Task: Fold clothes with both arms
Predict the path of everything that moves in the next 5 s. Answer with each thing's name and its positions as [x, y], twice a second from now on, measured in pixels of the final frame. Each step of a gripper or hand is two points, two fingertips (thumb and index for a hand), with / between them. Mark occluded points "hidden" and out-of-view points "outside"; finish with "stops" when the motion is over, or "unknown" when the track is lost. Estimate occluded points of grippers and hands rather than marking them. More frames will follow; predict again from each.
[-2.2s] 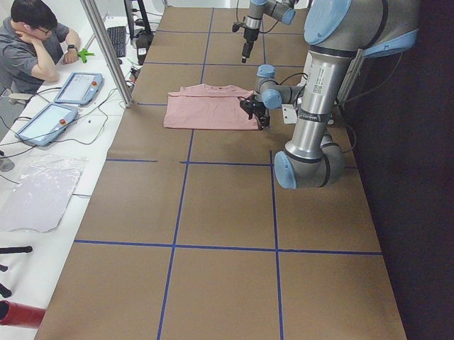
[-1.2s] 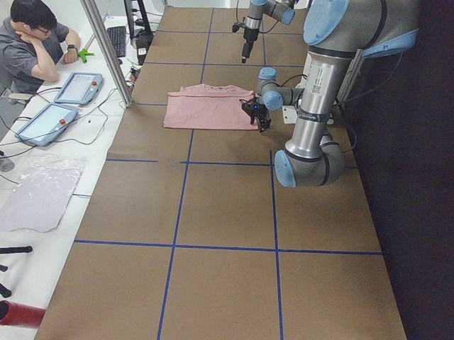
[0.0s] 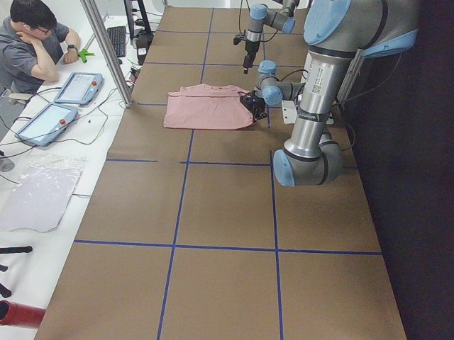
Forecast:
pink shirt: [210, 108] [210, 108] [209, 108] [209, 108] [209, 108] [209, 108] [209, 108] [209, 108] [210, 108] [218, 107] [225, 106]
human hand on the left: [23, 35]/[16, 31] [22, 35]/[15, 31] [22, 35]/[15, 31] [22, 35]/[15, 31] [22, 35]/[15, 31] [24, 34]/[16, 31] [26, 34]/[17, 32] [26, 33]/[17, 31] [23, 31]/[16, 29] [23, 33]/[20, 29] [23, 34]/[25, 29]
robot's left gripper: [254, 122]/[254, 122] [252, 120]/[252, 120] [251, 119]/[251, 119] [251, 120]/[251, 119] [251, 120]/[251, 119] [251, 120]/[251, 120] [251, 120]/[251, 120] [251, 121]/[251, 120] [251, 121]/[251, 121] [254, 120]/[254, 120] [270, 115]/[270, 114]
robot's right gripper: [246, 74]/[250, 68] [245, 88]/[251, 81] [248, 94]/[254, 87] [248, 96]/[253, 88] [248, 96]/[253, 91] [249, 96]/[252, 91] [249, 95]/[251, 92] [250, 94]/[250, 94] [250, 93]/[250, 93] [251, 89]/[252, 89] [262, 83]/[262, 83]

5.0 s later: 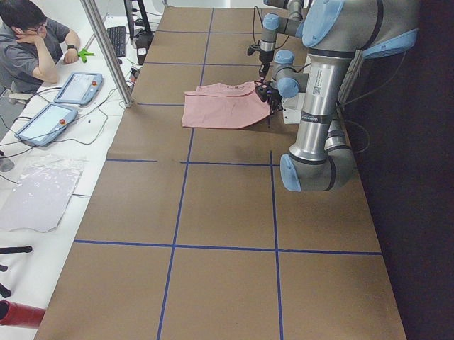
pink shirt: [226, 106] [224, 107] [222, 108] [218, 108] [215, 108] [203, 108] [200, 108] stops
human hand on the left: [23, 34]/[26, 29] [24, 35]/[26, 30] [24, 35]/[27, 30] [24, 36]/[27, 31] [24, 36]/[27, 31] [24, 36]/[27, 31] [24, 36]/[27, 31] [24, 36]/[27, 30] [31, 36]/[30, 32] [39, 37]/[34, 33] [55, 37]/[54, 31]
robot's left gripper: [271, 115]/[270, 114] [275, 115]/[275, 115] [256, 114]/[256, 114] [245, 115]/[245, 115] [222, 114]/[222, 114] [187, 121]/[187, 121] [179, 126]/[177, 118] [174, 127]/[171, 112] [166, 139]/[168, 123] [161, 175]/[170, 157] [171, 216]/[183, 196]
robot's right gripper: [262, 83]/[262, 83] [263, 83]/[263, 83] [251, 81]/[252, 81] [243, 81]/[243, 81] [220, 81]/[220, 81] [193, 87]/[194, 87] [179, 86]/[184, 83] [172, 74]/[180, 69] [185, 49]/[188, 41] [206, 24]/[205, 17] [221, 15]/[220, 9]

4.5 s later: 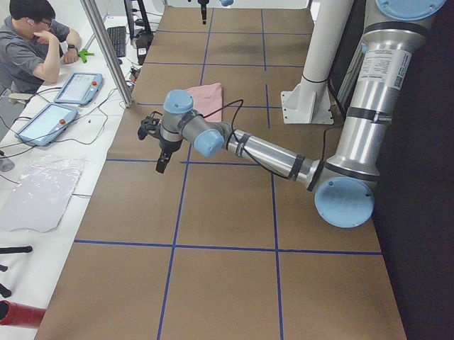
human hand on the left: [38, 37]/[33, 33] [54, 37]/[53, 31] [69, 37]/[72, 30] [69, 37]/[72, 30] [69, 38]/[72, 32] [69, 39]/[73, 34] [69, 40]/[73, 36] [68, 41]/[73, 40] [68, 42]/[74, 43] [42, 39]/[40, 38] [35, 38]/[30, 37]
robot's left gripper: [161, 173]/[170, 155] [170, 215]/[183, 195] [176, 234]/[186, 212] [189, 233]/[196, 210] [193, 237]/[202, 214] [193, 237]/[202, 214] [194, 238]/[202, 215] [196, 239]/[200, 215] stops
robot's right gripper: [205, 25]/[204, 17] [221, 15]/[220, 9] [222, 13]/[221, 7] [223, 10]/[223, 5] [224, 6]/[225, 2] stops

